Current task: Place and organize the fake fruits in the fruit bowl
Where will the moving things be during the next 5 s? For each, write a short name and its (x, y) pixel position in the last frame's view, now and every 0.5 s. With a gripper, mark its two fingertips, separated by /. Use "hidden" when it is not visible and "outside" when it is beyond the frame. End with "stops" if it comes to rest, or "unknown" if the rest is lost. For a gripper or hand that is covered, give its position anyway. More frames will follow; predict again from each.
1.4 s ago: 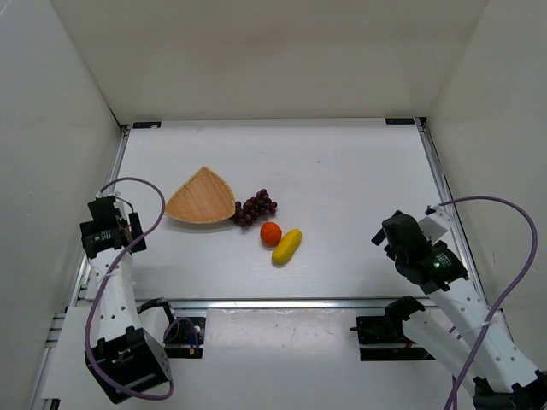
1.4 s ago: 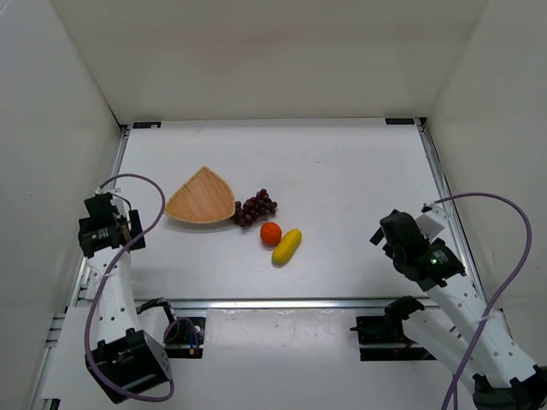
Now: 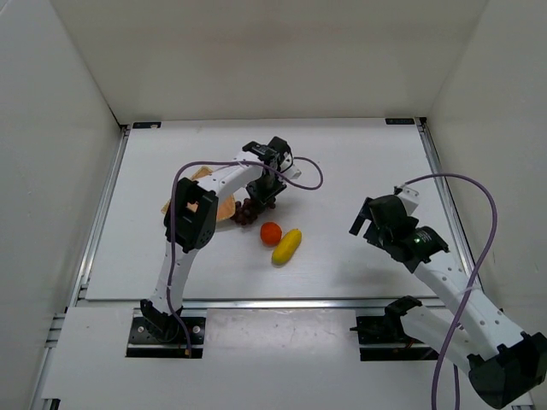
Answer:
dark purple grape bunch: (255, 208) (254, 177) (212, 181) (197, 194) (193, 203) stops
yellow mango: (287, 246) (287, 246) (287, 246) (287, 247) (287, 242) (277, 198) (228, 203) (218, 203) stops
robot's left gripper: (256, 203)/(261, 209) (255, 176)/(258, 178) (185, 165)/(188, 166) (182, 186)/(193, 190) (171, 184)/(197, 192) (124, 193)/(155, 194) (128, 195)/(158, 196) (153, 190)/(181, 194) (251, 208)/(268, 227) (260, 226)/(272, 241) (262, 226)/(273, 239)
robot's right gripper: (356, 225)/(385, 238) (337, 227)/(366, 236) (293, 221)/(319, 229) (284, 231)/(308, 240) (289, 236)/(302, 241) (269, 168)/(283, 171) (217, 189)/(228, 190) (208, 188)/(231, 189) (338, 191)/(364, 205) (374, 217)/(398, 238) (376, 220)/(400, 240)

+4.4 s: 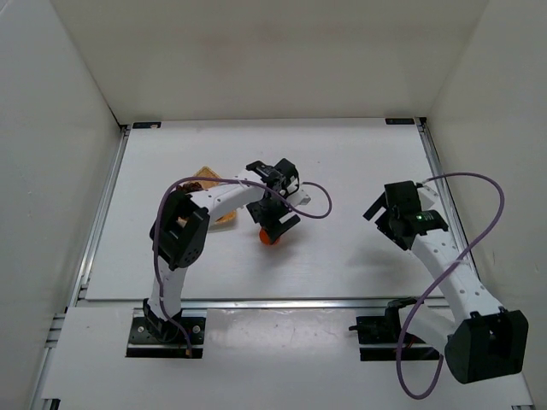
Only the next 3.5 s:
orange fruit: (270, 234) (270, 232) (233, 181) (210, 176) (204, 179) stops
robot's left gripper: (258, 224)/(273, 243) (262, 227)/(273, 239) (228, 176)/(242, 186) (196, 178)/(211, 184) (184, 169)/(208, 179) (86, 161)/(119, 158) (105, 232)/(132, 222) (108, 230)/(135, 219)
robot's right gripper: (371, 217)/(395, 237) (376, 220)/(400, 240) (375, 227)/(399, 246) (375, 229)/(399, 249) (375, 229)/(399, 248) (380, 226)/(405, 244) stops

